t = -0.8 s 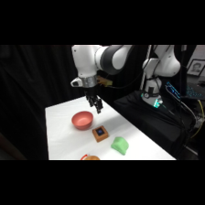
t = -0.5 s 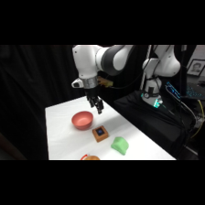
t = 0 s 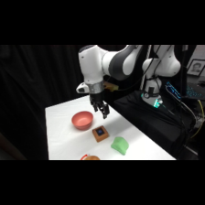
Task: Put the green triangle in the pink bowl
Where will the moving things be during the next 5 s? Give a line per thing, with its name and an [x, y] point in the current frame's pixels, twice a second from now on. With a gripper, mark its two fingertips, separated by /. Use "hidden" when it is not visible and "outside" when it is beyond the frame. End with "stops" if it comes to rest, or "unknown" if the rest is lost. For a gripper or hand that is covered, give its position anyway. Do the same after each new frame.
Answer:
green triangle block: [120, 145] [120, 145] [120, 145] [120, 145] [120, 145] [120, 145] [120, 145] [120, 145] [119, 144] [117, 144] [117, 137]
black robot gripper: [96, 111]/[104, 118] [102, 118]/[113, 125] [109, 124]/[122, 132] [114, 130]/[127, 138] [115, 135]/[128, 143] [114, 138]/[127, 146] [114, 140]/[125, 148] [114, 141]/[124, 149] [114, 142]/[122, 147] [115, 142]/[120, 145] [115, 136]/[119, 139]

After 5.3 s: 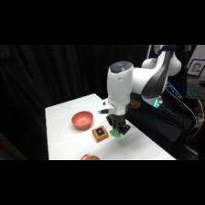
green triangle block: [117, 132] [108, 122] [95, 109] [87, 102] [83, 103] [81, 107] [81, 112] [81, 116] [81, 120] [82, 122] [82, 122]
black robot gripper: [114, 131]/[119, 134] [106, 120]/[111, 123] [94, 108]/[97, 111] [85, 100]/[88, 104] [82, 101]/[83, 105] [81, 105]/[81, 109] [80, 110]/[81, 113] [80, 114]/[80, 117] [80, 116]/[81, 120] [79, 115]/[81, 121] [79, 111]/[80, 117]

